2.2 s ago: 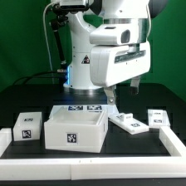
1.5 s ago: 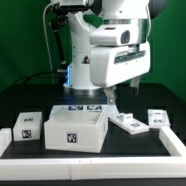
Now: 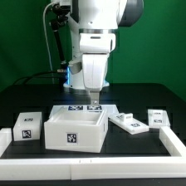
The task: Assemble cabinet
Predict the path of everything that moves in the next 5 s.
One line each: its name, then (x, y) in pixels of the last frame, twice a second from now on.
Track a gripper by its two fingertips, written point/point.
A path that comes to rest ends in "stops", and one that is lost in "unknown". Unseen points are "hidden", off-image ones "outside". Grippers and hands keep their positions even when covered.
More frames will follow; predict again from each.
white cabinet body: (76, 130) (76, 130) (76, 130) (77, 129) (77, 129) (78, 130) (84, 136) (100, 140) (117, 142) (134, 144) (144, 145)
gripper: (95, 105)/(98, 95) (92, 112)/(96, 102) (93, 122)/(97, 111) (91, 123)/(94, 114) (93, 119)/(93, 118) (93, 118)/(93, 118) (95, 123)/(95, 122) (111, 127)/(111, 126) (116, 128)/(116, 127) (137, 130)/(137, 130) (146, 131)/(145, 131)

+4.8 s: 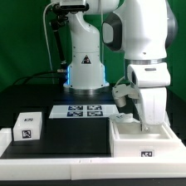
white cabinet door with handle: (159, 119) (159, 119) (159, 119) (159, 119) (159, 119) (159, 119) (159, 119) (158, 119) (158, 119) (156, 117) (148, 110)
gripper: (146, 131)/(145, 131) (146, 133)/(144, 130) (146, 127)/(143, 117) (147, 107)/(148, 100) (149, 106)/(150, 99) (155, 108)/(156, 101) (157, 117)/(158, 109) (157, 117)/(157, 112) (157, 115)/(157, 114) (155, 113)/(155, 112) (145, 103)/(144, 102)

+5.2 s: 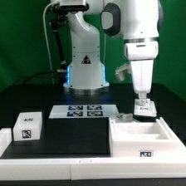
white cabinet door with handle: (145, 108) (146, 109) (145, 110) (145, 112) (146, 113) (147, 114) (147, 115) (147, 118) (148, 121) (149, 124) (150, 127)
gripper: (144, 103)/(144, 103) (144, 105)/(144, 104) (143, 105)/(143, 105) (144, 107)/(143, 106) (145, 107)/(145, 107) (144, 108)/(144, 107) (145, 111)/(145, 110) (145, 111)/(145, 111) (146, 116)/(146, 115) (147, 118)/(147, 117) (148, 123)/(148, 122)

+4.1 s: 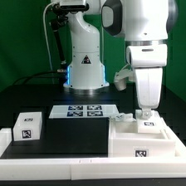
white cabinet door with handle: (149, 121) (149, 124) (150, 127) (151, 130) stops
gripper: (147, 117)/(147, 116) (147, 118)/(147, 117) (149, 124)/(149, 123) (149, 126)/(149, 125) (149, 127)/(148, 125) (150, 128)/(147, 115) (137, 109)/(133, 98) (137, 111)/(128, 99) (138, 110)/(124, 99) (135, 108)/(120, 98) (131, 110)/(115, 100)

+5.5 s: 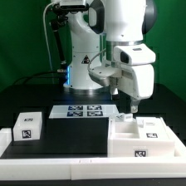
white cabinet door with handle: (128, 123) (128, 123) (128, 123) (128, 123) (128, 123) (125, 118) (122, 112) (117, 106) (118, 108) (118, 110) (117, 111)
gripper: (132, 111)/(116, 102) (132, 112)/(116, 104) (136, 118)/(119, 111) (135, 124)/(119, 116) (130, 122)/(122, 118) (127, 120)/(125, 120) (123, 111)/(122, 110) (116, 103)/(116, 102) (118, 106)/(117, 105) stops

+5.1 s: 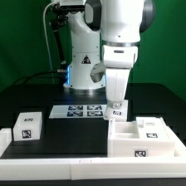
white cabinet door with handle: (117, 111) (124, 110) (123, 110) (122, 110) (121, 110) (119, 110) (121, 110) (122, 110) (121, 111) (124, 111) (122, 112)
gripper: (117, 107)/(117, 106) (123, 106)/(123, 105) (123, 107)/(123, 106) (122, 107)/(122, 106) (118, 107)/(118, 106) (119, 107)/(119, 106) (120, 106)/(120, 105) (121, 107)/(121, 106) (121, 107)/(121, 106) (123, 108)/(123, 107) (123, 108)/(122, 107)

